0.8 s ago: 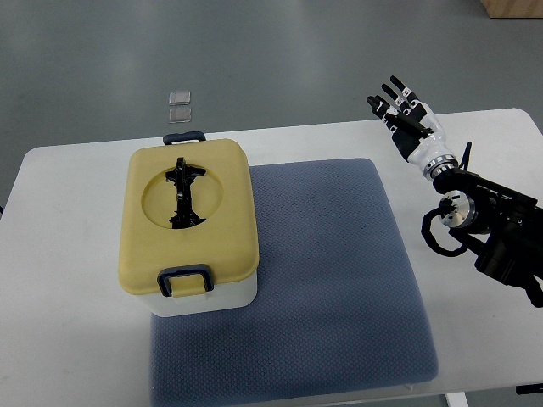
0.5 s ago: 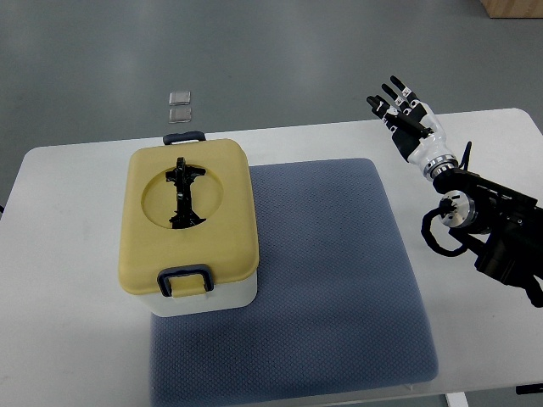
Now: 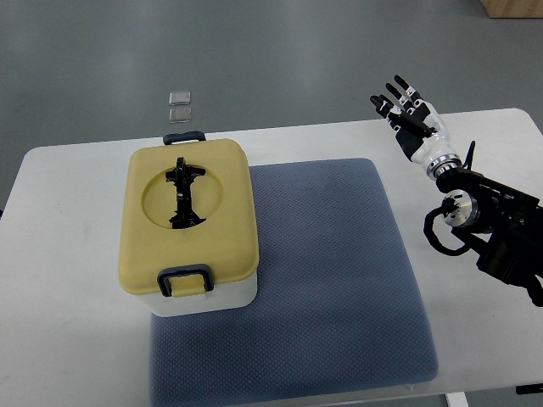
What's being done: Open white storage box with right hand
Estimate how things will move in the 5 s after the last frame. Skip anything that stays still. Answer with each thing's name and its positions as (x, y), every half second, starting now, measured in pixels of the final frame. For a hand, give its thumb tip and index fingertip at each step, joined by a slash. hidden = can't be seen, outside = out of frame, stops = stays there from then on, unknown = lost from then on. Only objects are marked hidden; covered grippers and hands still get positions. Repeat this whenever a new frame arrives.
yellow lid with black handle: (188, 215) (188, 215) (188, 215) (188, 215) (188, 215) (188, 215) (188, 215) (188, 215) (188, 213) (188, 181) (272, 108)
white and black robot hand: (372, 99)/(396, 77) (367, 97)/(392, 74) (342, 71)/(366, 28) (277, 72)/(268, 2) (247, 126)/(202, 82) (217, 180)/(135, 162) (206, 200)/(144, 197) (198, 198)/(166, 203) (194, 188)/(169, 198) (193, 152)/(164, 158) (291, 76)/(265, 75)

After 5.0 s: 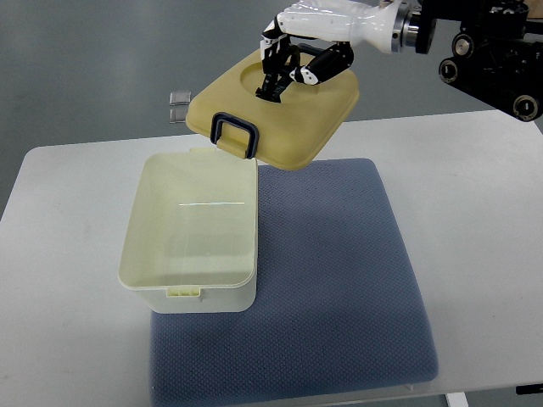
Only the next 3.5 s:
yellow lid with black handle: (274, 107) (343, 152) (338, 189) (335, 198) (331, 206) (328, 213) stops
white and black robot hand: (293, 75)/(267, 74) (363, 128)/(341, 124) (358, 167)/(337, 160) (348, 168)/(327, 140) (337, 169)/(317, 121) (329, 152)/(317, 86) (366, 87)/(386, 48) (377, 95)/(401, 71)

